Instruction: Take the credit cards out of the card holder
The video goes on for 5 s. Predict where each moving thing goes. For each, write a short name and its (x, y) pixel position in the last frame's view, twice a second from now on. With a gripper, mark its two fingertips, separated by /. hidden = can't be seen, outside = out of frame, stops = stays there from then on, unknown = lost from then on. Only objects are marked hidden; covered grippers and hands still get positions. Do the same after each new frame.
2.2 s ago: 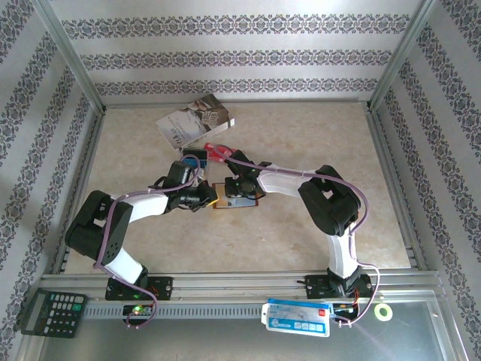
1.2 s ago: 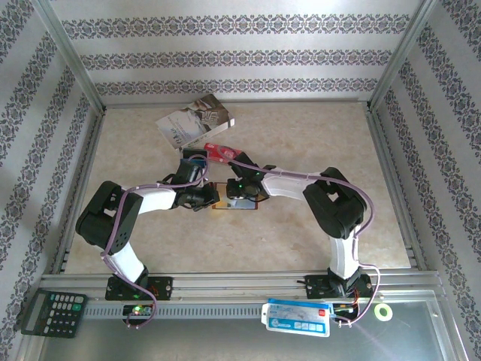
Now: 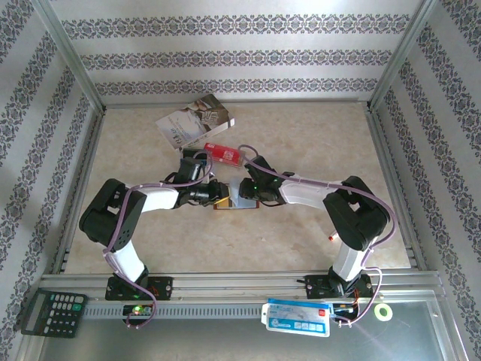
robot's left gripper: (228, 196)/(231, 195) (239, 187)/(244, 184) (222, 183)/(229, 179) (213, 188)/(220, 184) (215, 191)/(222, 188) (217, 192)/(221, 191) stops
robot's right gripper: (244, 190)/(251, 192) (257, 181)/(266, 184) (240, 177)/(248, 179) (236, 190)/(243, 192) (238, 189)/(245, 191) (234, 191)/(236, 191) stops

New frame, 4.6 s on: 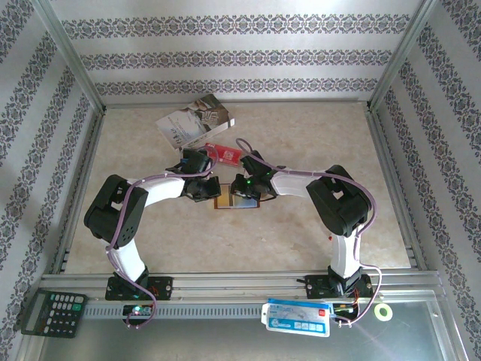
gold credit card: (225, 196) (226, 196) (228, 195) (231, 195) (231, 195) (231, 195) (231, 195) (232, 195) (242, 185) (235, 173) (231, 169)
robot's left gripper: (218, 194)/(219, 194) (218, 194)/(219, 194) (218, 194)/(221, 194) (221, 188)/(225, 187) (221, 194)/(224, 193) (221, 194)/(222, 193) (221, 194)/(222, 194) (221, 194)/(223, 193) (217, 188)/(223, 186) (224, 175)/(231, 169) (228, 165)/(230, 161)
robot's right gripper: (233, 192)/(235, 193) (234, 192)/(234, 192) (238, 190)/(238, 190) (239, 191)/(240, 192) (238, 191)/(241, 192) (237, 191)/(240, 193) (236, 192)/(239, 193) (242, 192)/(242, 192) (252, 184)/(252, 184) (242, 168)/(242, 168) (240, 165)/(240, 165)

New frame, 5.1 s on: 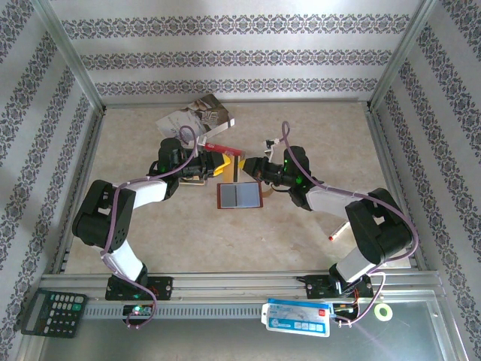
gold credit card: (231, 168) (227, 163) (220, 157) (218, 155) (217, 155) (219, 160) (210, 162) (193, 162) (193, 167) (192, 172) (192, 173)
robot's left gripper: (229, 164)/(230, 161) (224, 158)/(224, 158) (215, 151)/(215, 151) (212, 149)/(212, 149) (212, 149)/(212, 149) (181, 159)/(186, 150) (153, 172)/(163, 157) (145, 170)/(157, 155) stops
robot's right gripper: (239, 165)/(239, 165) (238, 160)/(240, 163) (230, 161)/(232, 165) (228, 160)/(229, 163) (225, 160)/(225, 161) (229, 168)/(229, 168) (216, 160)/(216, 160) (200, 162)/(200, 162) (200, 167)/(200, 167) stops

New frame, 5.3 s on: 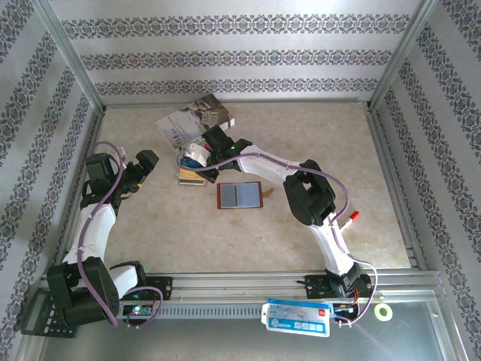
robot's left gripper: (146, 173)/(158, 157) (146, 173)/(158, 157) (146, 173)/(158, 157) (147, 174)/(159, 159) (147, 175)/(159, 159) (149, 175)/(161, 160) (173, 176)/(186, 165) (204, 189)/(208, 187) (219, 196)/(220, 196) stops
robot's right gripper: (199, 172)/(199, 172) (198, 174)/(201, 168) (209, 166)/(216, 161) (225, 191)/(236, 188) (226, 198)/(238, 196) (228, 199)/(237, 197) (232, 198)/(236, 197) (231, 196)/(234, 196) (231, 196)/(234, 196) (231, 195)/(236, 195) (259, 186)/(266, 187)

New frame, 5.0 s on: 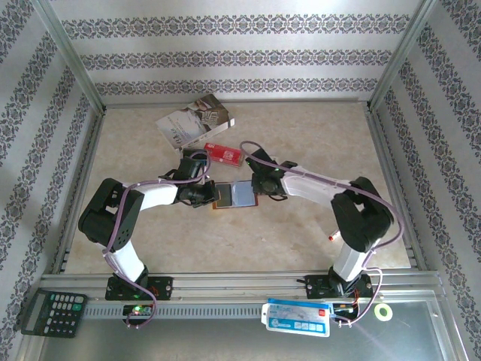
robot's left gripper: (219, 198)/(219, 198) (232, 187)/(237, 186) (243, 192)/(246, 192) (237, 178)/(245, 176) (210, 182)/(219, 178) (215, 190)/(220, 188) (216, 192)/(220, 191) (216, 192)/(219, 191) (216, 192)/(219, 191) (213, 192)/(219, 190) (211, 190)/(218, 188)
robot's right gripper: (259, 186)/(267, 187) (261, 176)/(270, 178) (264, 178)/(273, 181) (253, 174)/(262, 177) (235, 186)/(241, 189) (230, 187)/(234, 189) (230, 190)/(234, 192) (230, 191)/(233, 193) (231, 192)/(232, 193) (232, 192)/(232, 192) (237, 189)/(237, 189)

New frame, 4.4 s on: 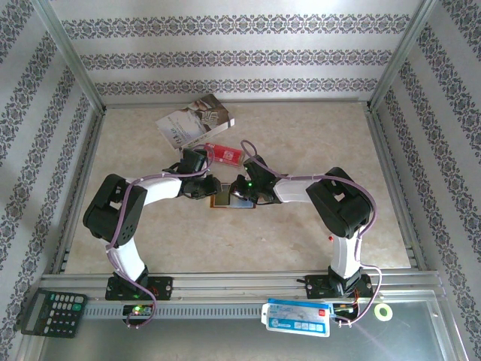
black credit card: (222, 195) (223, 193) (224, 192) (225, 191) (234, 189) (239, 177) (233, 166) (223, 159) (213, 151) (212, 152) (214, 158)
robot's left gripper: (214, 191)/(219, 190) (211, 190)/(218, 188) (218, 194)/(221, 193) (219, 193)/(221, 193) (218, 193)/(222, 192) (215, 182)/(225, 178) (215, 167)/(222, 159) (220, 151)/(221, 150) (211, 146)/(211, 146) (209, 147)/(209, 147) (185, 157)/(189, 147)
robot's right gripper: (231, 192)/(231, 192) (237, 189)/(237, 189) (235, 188)/(235, 188) (229, 185)/(232, 187) (235, 189)/(235, 189) (248, 178)/(248, 178) (234, 163)/(234, 163) (228, 156)/(228, 156) (217, 162)/(217, 164) (218, 159)/(218, 160) (219, 164)/(219, 164)

